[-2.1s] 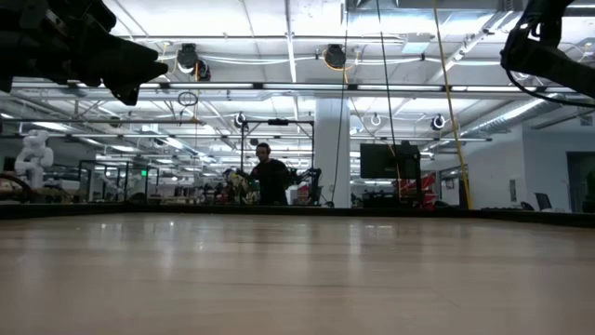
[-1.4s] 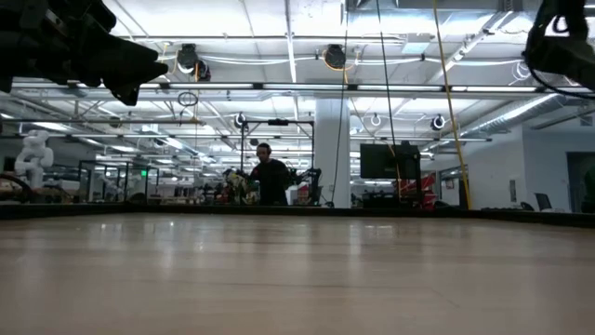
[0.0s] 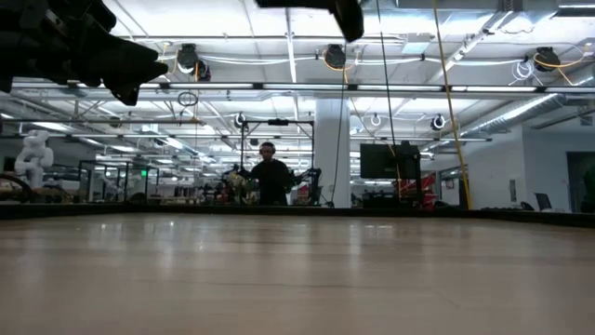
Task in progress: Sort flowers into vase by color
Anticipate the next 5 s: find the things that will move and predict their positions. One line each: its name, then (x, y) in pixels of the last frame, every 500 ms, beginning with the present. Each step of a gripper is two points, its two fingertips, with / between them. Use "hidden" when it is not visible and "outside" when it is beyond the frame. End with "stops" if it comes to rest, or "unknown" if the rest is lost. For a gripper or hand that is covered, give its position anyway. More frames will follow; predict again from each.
red flower with green stem: hidden hidden hidden hidden (102, 289) (171, 233) (281, 96) (337, 71) (339, 90) (331, 60) (339, 39)
robot's left gripper: (167, 68)/(158, 56) (167, 68)/(158, 56) (167, 68)/(158, 56) (167, 68)/(158, 56) (167, 68)/(158, 56) (167, 68)/(158, 56) (167, 68)/(158, 56) (167, 67)/(158, 55) (169, 65)/(159, 50) (178, 39)/(176, 23) outside
robot's right gripper: outside (208, 57)/(211, 60) (50, 41)/(100, 76) outside/(27, 192) outside/(47, 287) (58, 299)/(61, 298) (271, 123)/(271, 123) (325, 61)/(325, 61) (288, 84)/(288, 84) (315, 58)/(315, 58) outside

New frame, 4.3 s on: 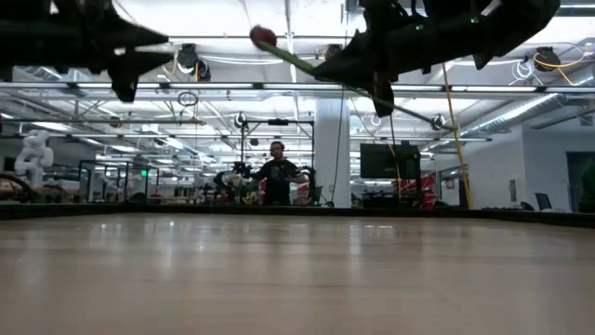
red flower with green stem: (325, 74) (339, 39) hidden hidden hidden (298, 4) (299, 6) (301, 7) (285, 14) (185, 19) hidden
robot's left gripper: (173, 57)/(168, 41) (198, 17)/(197, 2) outside outside outside outside outside outside outside outside outside
robot's right gripper: (313, 76)/(313, 76) (297, 7)/(297, 7) outside outside outside outside outside outside outside (326, 55)/(345, 74) (327, 108)/(346, 131)

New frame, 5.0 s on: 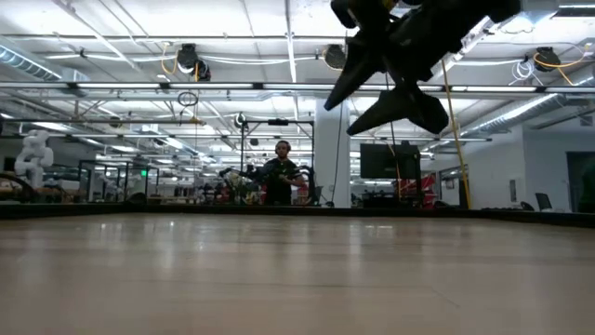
robot's right gripper: (327, 108)/(346, 131) (333, 91)/(352, 122) (336, 88)/(353, 119) (335, 88)/(353, 119) (326, 90)/(347, 119) (320, 79)/(340, 109) (313, 66)/(332, 98) (307, 55)/(325, 88) stops

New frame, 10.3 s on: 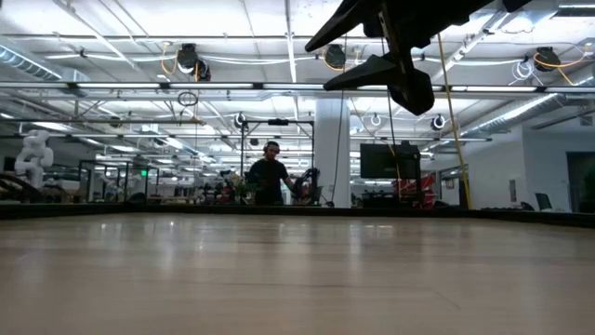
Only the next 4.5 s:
robot's left gripper: outside outside outside (154, 30)/(145, 11) (146, 74)/(138, 59) (143, 82)/(143, 81) stops
robot's right gripper: (307, 52)/(323, 87) (308, 52)/(323, 87) (308, 54)/(324, 88) (306, 60)/(322, 92) (315, 81)/(316, 84) (310, 90)/(310, 90) (306, 85)/(306, 85) (343, 16)/(343, 16) (433, 62)/(433, 62) (451, 88)/(451, 88)

